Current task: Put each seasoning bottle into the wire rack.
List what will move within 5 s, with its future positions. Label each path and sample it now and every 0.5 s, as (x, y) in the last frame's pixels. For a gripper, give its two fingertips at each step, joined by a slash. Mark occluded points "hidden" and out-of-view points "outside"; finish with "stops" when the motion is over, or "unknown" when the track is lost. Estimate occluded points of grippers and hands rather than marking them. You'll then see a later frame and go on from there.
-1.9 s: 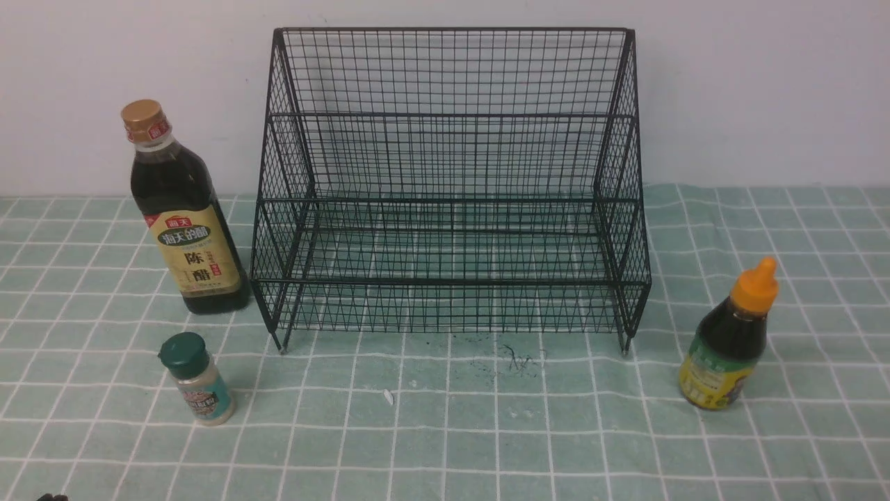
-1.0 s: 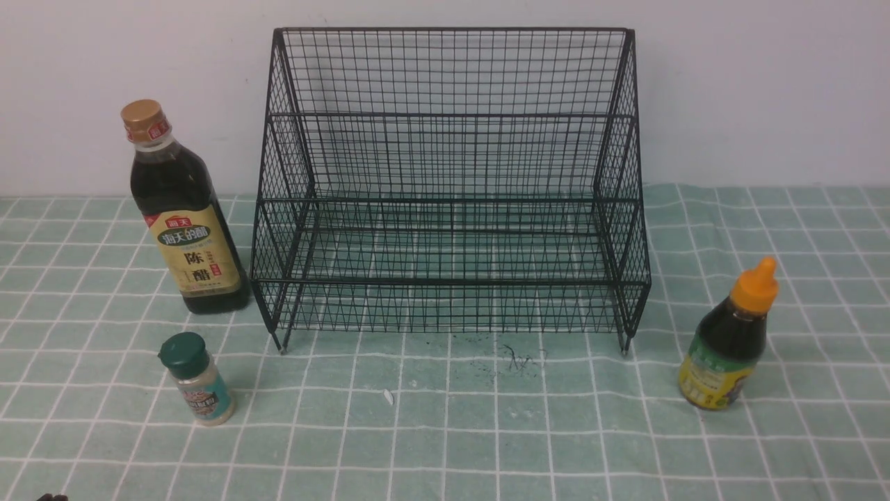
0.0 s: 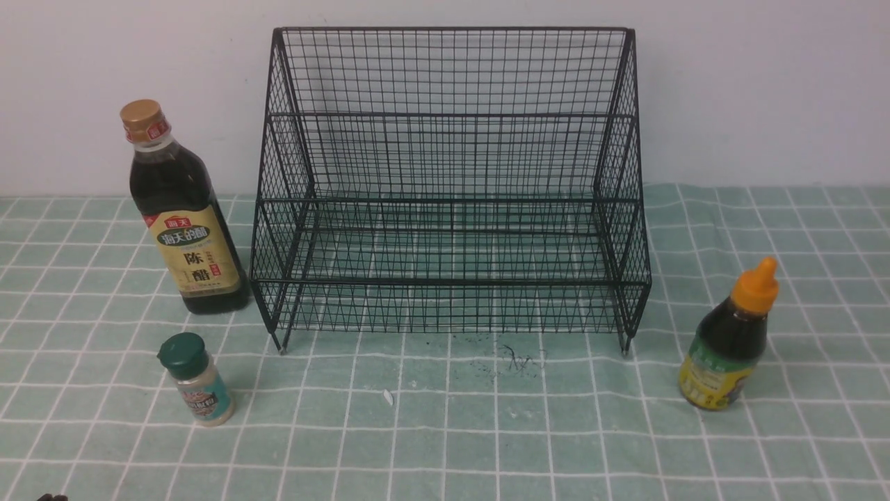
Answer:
sauce bottle with orange cap: (729, 340) (729, 340) (738, 336) (745, 296) (617, 202) (580, 230) (556, 248) stops
right gripper: outside (778, 266)/(841, 267) (734, 295)/(803, 291) (736, 255)/(794, 250) (604, 152)/(658, 142) (566, 180)/(615, 169) (535, 186)/(597, 174) outside outside outside outside

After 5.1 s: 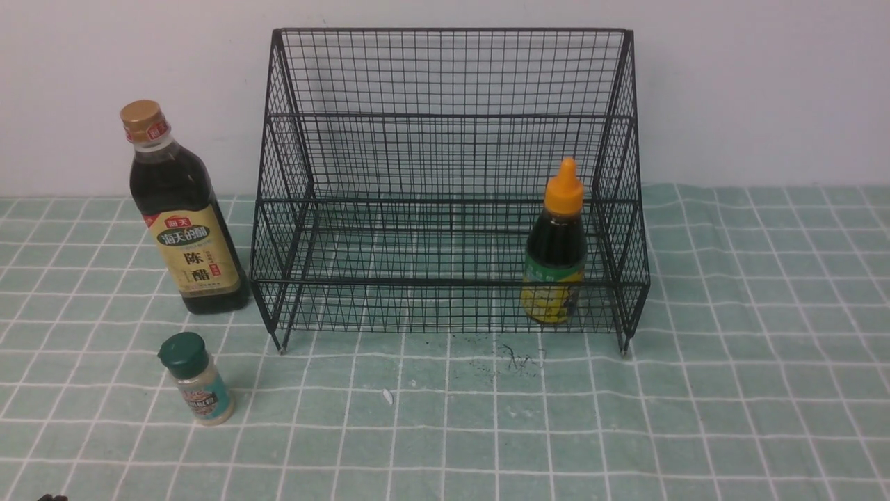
small shaker with green cap: (197, 379) (197, 379) (197, 379) (197, 379) (197, 379) (197, 379) (197, 379) (197, 379) (181, 373) (242, 268) (299, 238)
left gripper: outside outside outside outside outside outside (86, 331)/(156, 327) (135, 340)/(209, 347) (153, 363)/(206, 363) (215, 260)/(266, 257) (273, 230)/(323, 231)

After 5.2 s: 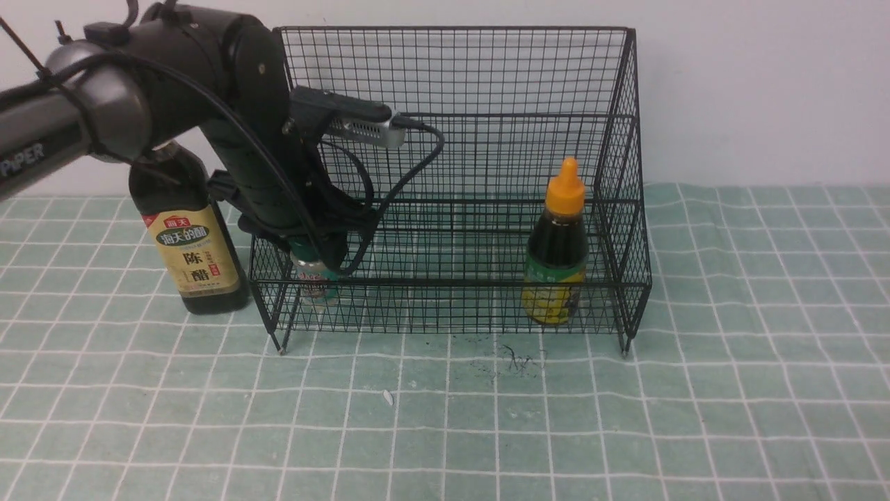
small shaker with green cap: (314, 260) (321, 270) stops
tall dark vinegar bottle: (185, 213) (185, 213) (185, 213) (185, 213) (185, 213) (185, 213) (185, 213) (170, 181) (176, 110) (245, 51) (288, 94)
left gripper: (289, 256)/(338, 259) (272, 169)/(323, 174) (261, 117)/(314, 122) outside (99, 91)/(181, 91) (124, 136)/(194, 136) (130, 156)/(188, 153) (115, 121)/(169, 117) (92, 72)/(147, 68) outside (254, 28)/(300, 28)

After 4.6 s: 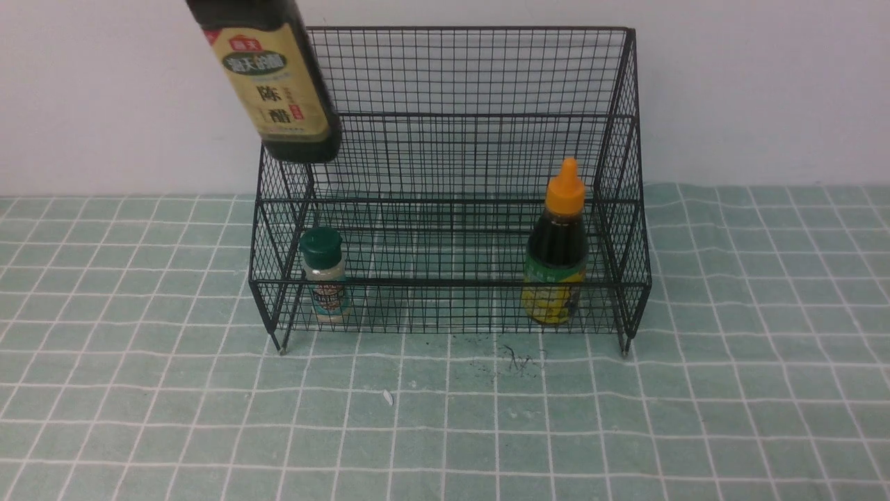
tall dark vinegar bottle: (259, 39) (295, 107) (321, 161) (328, 160) stops
left gripper: outside (254, 28)/(300, 28) (280, 90)/(325, 88) (259, 24)/(323, 26) outside outside outside outside outside outside outside

